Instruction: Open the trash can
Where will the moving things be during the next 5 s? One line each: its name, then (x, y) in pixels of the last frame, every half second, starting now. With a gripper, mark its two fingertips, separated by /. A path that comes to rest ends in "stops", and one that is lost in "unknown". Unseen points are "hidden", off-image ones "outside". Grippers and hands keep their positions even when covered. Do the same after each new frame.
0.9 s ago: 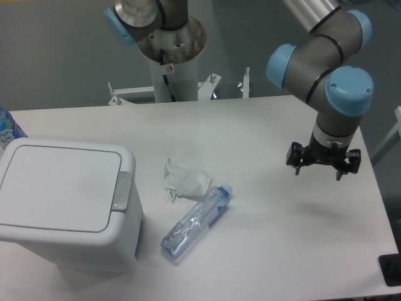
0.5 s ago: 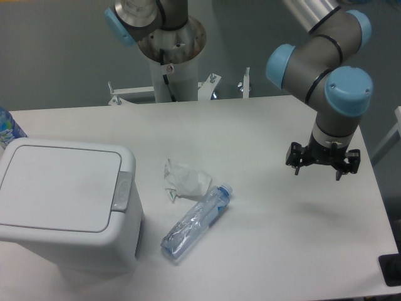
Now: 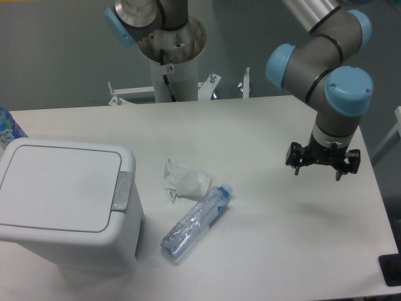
white trash can lid: (60, 187) (60, 187) (60, 187) (60, 187) (60, 187) (60, 187) (60, 187) (60, 187) (60, 187) (7, 161) (6, 167)
gripper: (336, 177)/(298, 172) (338, 176)/(299, 173) (323, 178)/(283, 180) (292, 189)/(248, 192) (251, 190)/(204, 189) (206, 192)/(157, 189) (192, 197)/(143, 192) (182, 202)/(133, 197) (179, 202)/(131, 197) (176, 202)/(128, 196) (176, 198)/(127, 192)

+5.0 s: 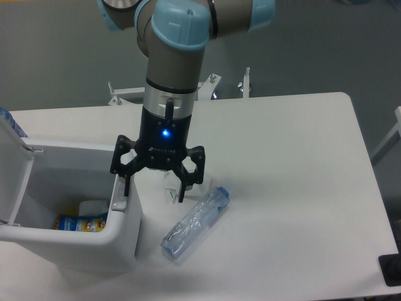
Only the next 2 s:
gripper: (176, 198)/(127, 192) (253, 202)/(203, 203) (332, 205)/(289, 208) (344, 189)/(302, 189) (340, 181)/(300, 173)

